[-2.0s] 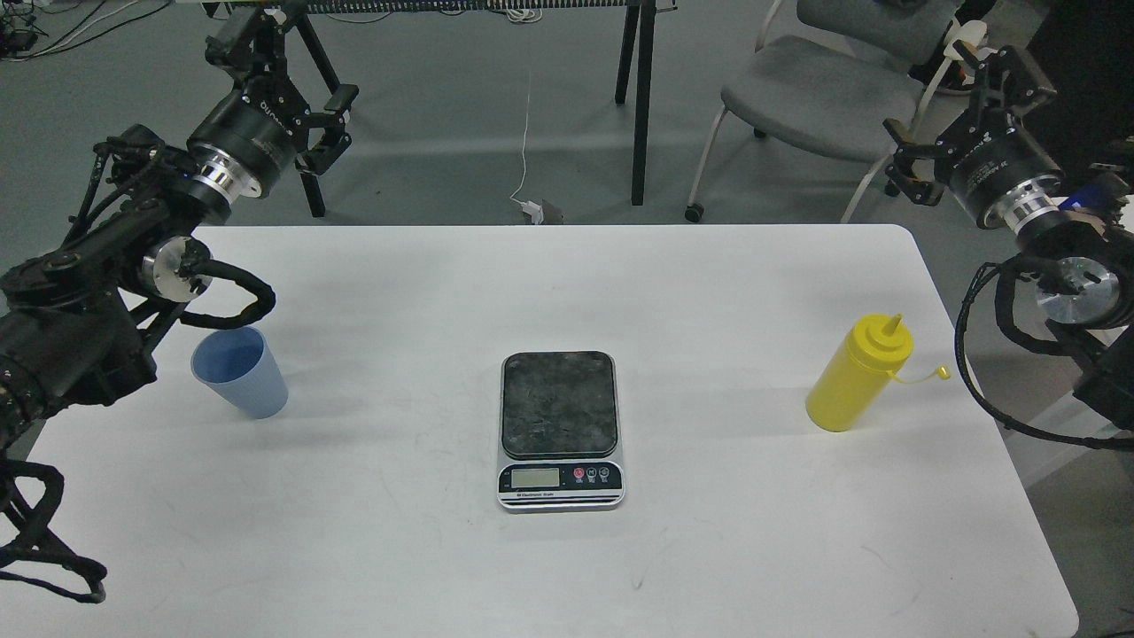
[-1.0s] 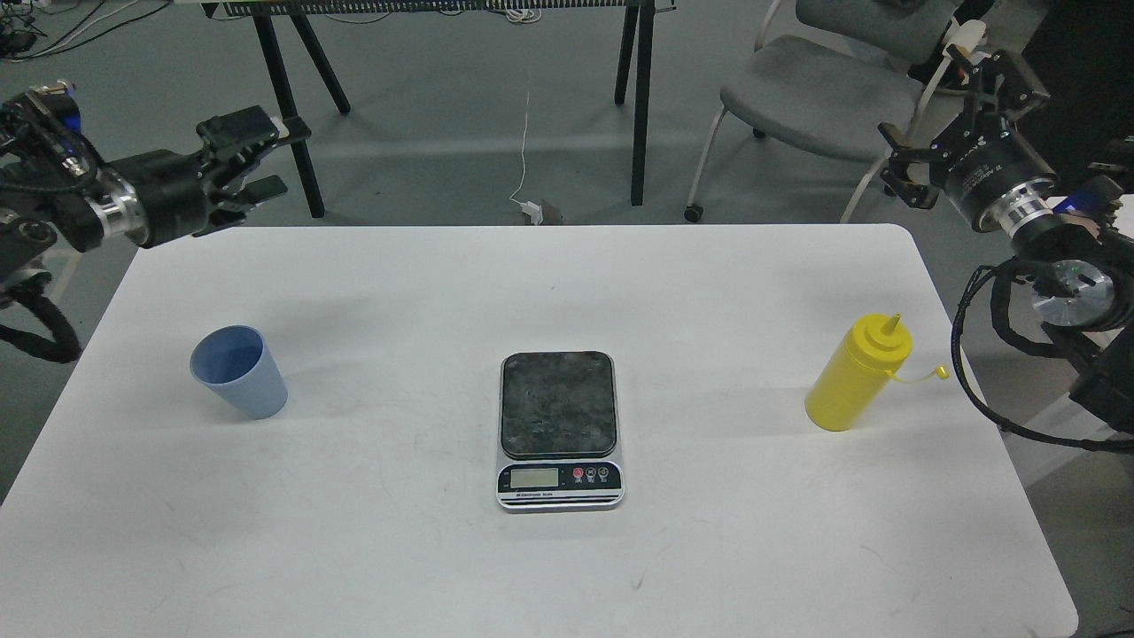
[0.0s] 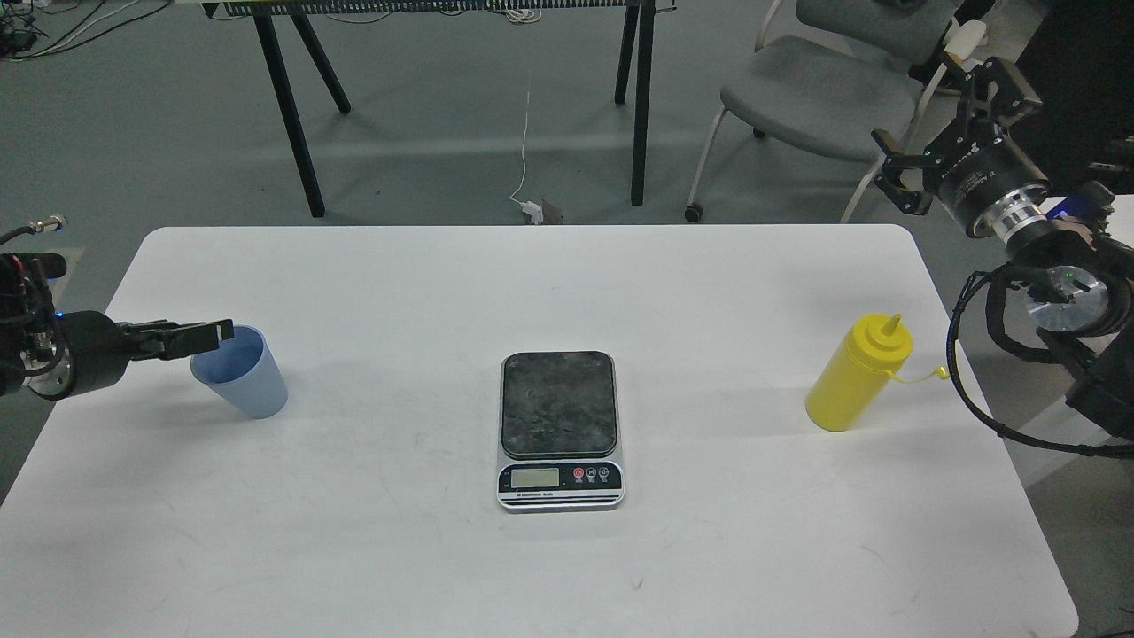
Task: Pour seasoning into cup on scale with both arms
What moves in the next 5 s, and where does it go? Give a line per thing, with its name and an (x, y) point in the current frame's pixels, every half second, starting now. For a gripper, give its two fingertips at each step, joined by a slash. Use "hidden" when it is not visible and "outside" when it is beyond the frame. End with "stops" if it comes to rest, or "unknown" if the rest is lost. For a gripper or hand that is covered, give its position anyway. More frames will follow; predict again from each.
blue plastic cup: (241, 372) (243, 370) (238, 377) (237, 358) (320, 331) (438, 333) (534, 341) (566, 371) (562, 360) (573, 362) (595, 354)
robot's left gripper: (235, 330)/(176, 329) (237, 350)/(178, 350) (228, 376)/(222, 375) (221, 359)/(220, 359) (288, 312)/(286, 311) (463, 297)/(461, 294) (531, 321)/(529, 318) (566, 355)/(564, 352) (562, 344)/(560, 340) (570, 347)/(567, 341) (591, 358)/(569, 326)
robot's right gripper: (950, 54)/(884, 125) (947, 54)/(882, 125) (941, 56)/(876, 127) (936, 57)/(872, 128) (944, 56)/(879, 127) (944, 57)/(878, 127) (949, 58)/(882, 128) (950, 59)/(882, 128) (945, 66)/(878, 134) (943, 67)/(877, 136) (940, 77)/(875, 144)

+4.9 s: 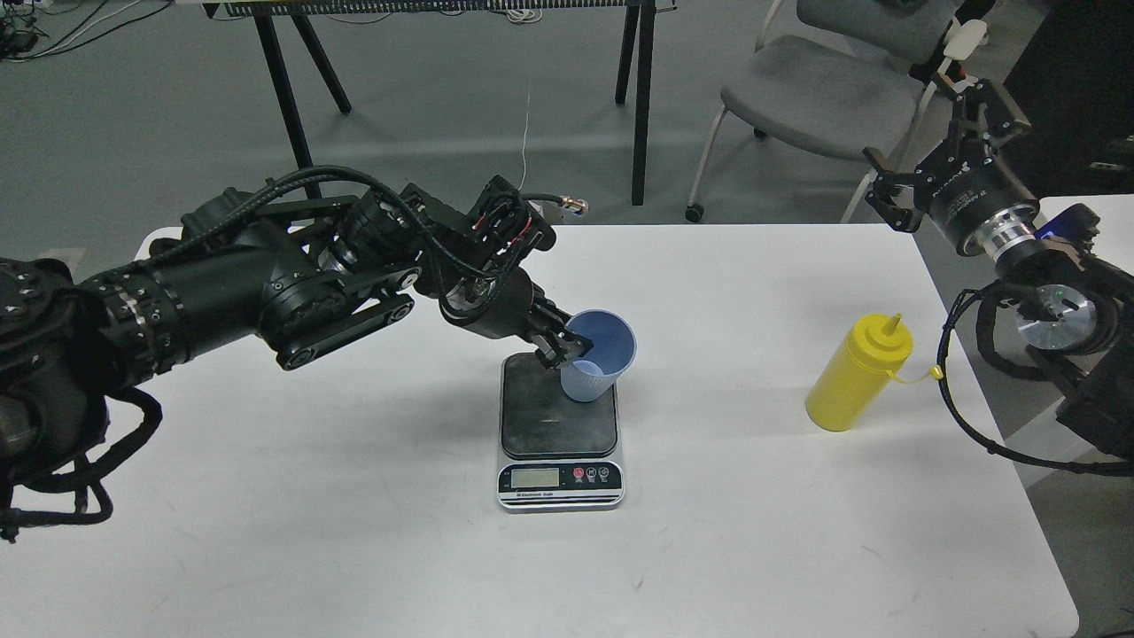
yellow squeeze bottle: (859, 372) (859, 372) (859, 372) (859, 372) (859, 371) (857, 368) (856, 365) (877, 352) (820, 256) (716, 169) (615, 168)
robot's left gripper: (587, 359)/(566, 327) (593, 339)/(567, 306) outside/(509, 49) (362, 10)/(394, 84) (356, 33)/(387, 104) (355, 69)/(384, 137) stops
robot's right gripper: (940, 75)/(875, 142) (940, 78)/(874, 145) (1059, 94)/(975, 154) (1083, 326)/(996, 359) (992, 392)/(913, 421) (913, 366)/(839, 399) (906, 325)/(831, 358) (907, 315)/(868, 330) (893, 234)/(859, 258) (685, 188)/(694, 212) (592, 210)/(616, 215)

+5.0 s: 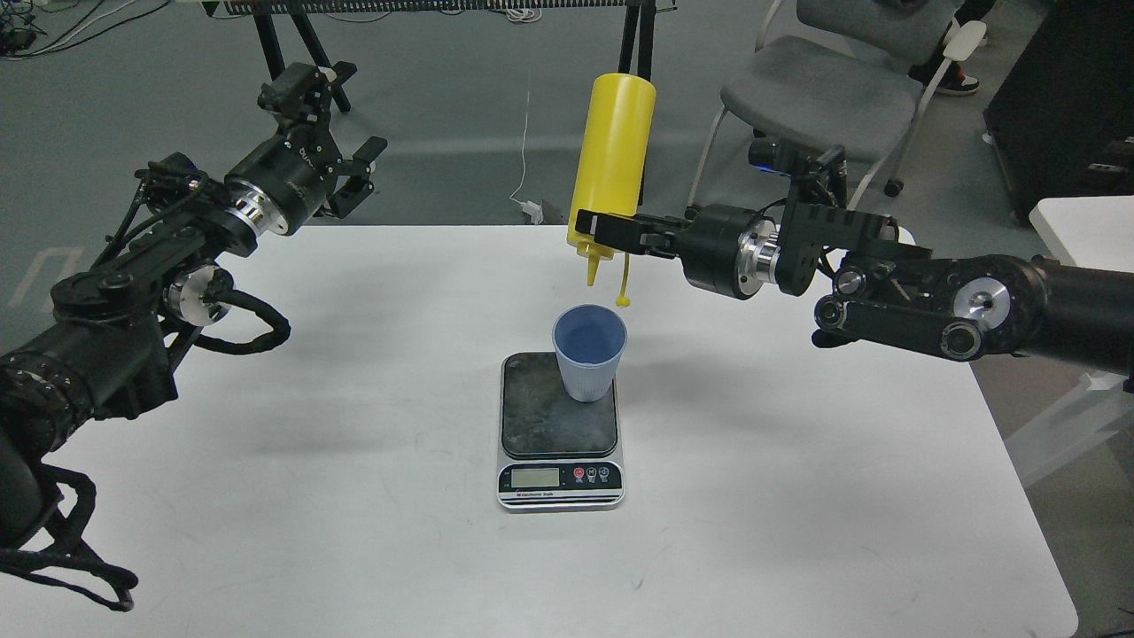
yellow squeeze bottle: (611, 168) (587, 174) (587, 182) (641, 120) (779, 96) (847, 171) (856, 269) (871, 306) (856, 329) (855, 344) (854, 347)
robot's left gripper: (355, 72)/(383, 140) (357, 74)/(385, 142) (356, 73)/(384, 142) (356, 72)/(384, 140) (357, 70)/(385, 139) (361, 76)/(388, 144) (367, 80)/(391, 148) (369, 82)/(392, 150) (371, 82)/(394, 150) (376, 81)/(399, 149) (386, 86)/(408, 154)
robot's right gripper: (590, 212)/(614, 216) (573, 229)/(600, 221) (579, 237)/(605, 224) (609, 159)/(634, 170) (787, 65)/(762, 107) (888, 138)/(844, 157) (899, 245)/(856, 253) (910, 280)/(869, 286) (896, 299)/(856, 305) (893, 319)/(847, 325) (895, 329)/(836, 337)

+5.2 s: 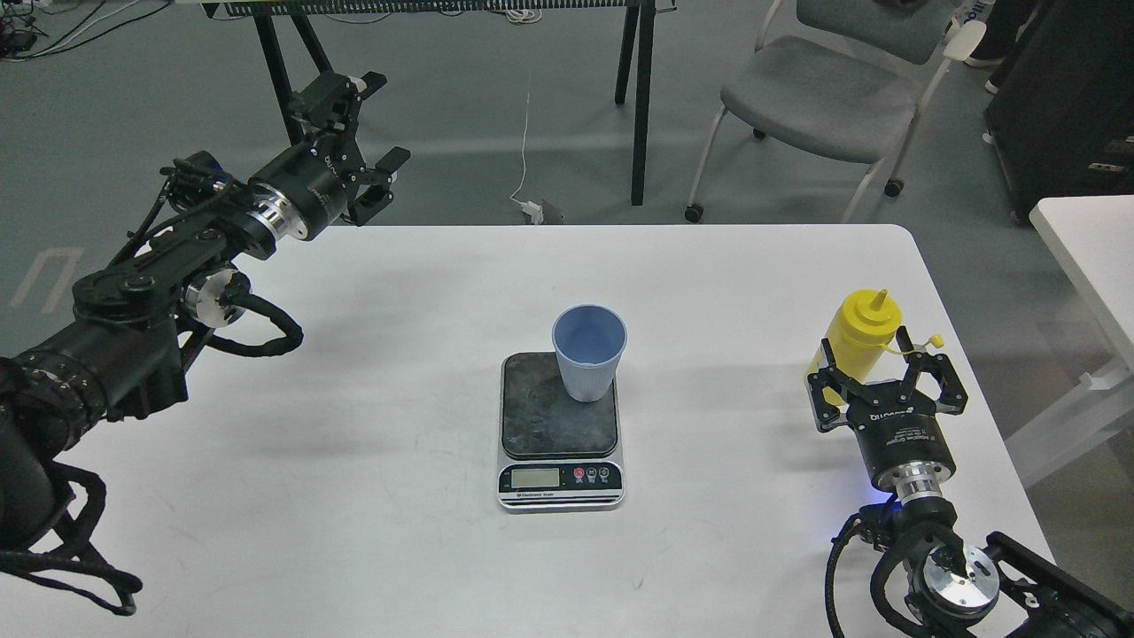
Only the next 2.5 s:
robot's left gripper: (385, 84)/(407, 152) (385, 84)/(406, 152) (384, 81)/(406, 150) (351, 69)/(377, 139) (198, 76)/(236, 146) (199, 77)/(238, 146)
robot's right gripper: (906, 332)/(829, 343) (919, 343)/(837, 356) (1098, 345)/(1004, 378) (1099, 78)/(1025, 154) (914, 48)/(855, 126) (929, 55)/(869, 132)

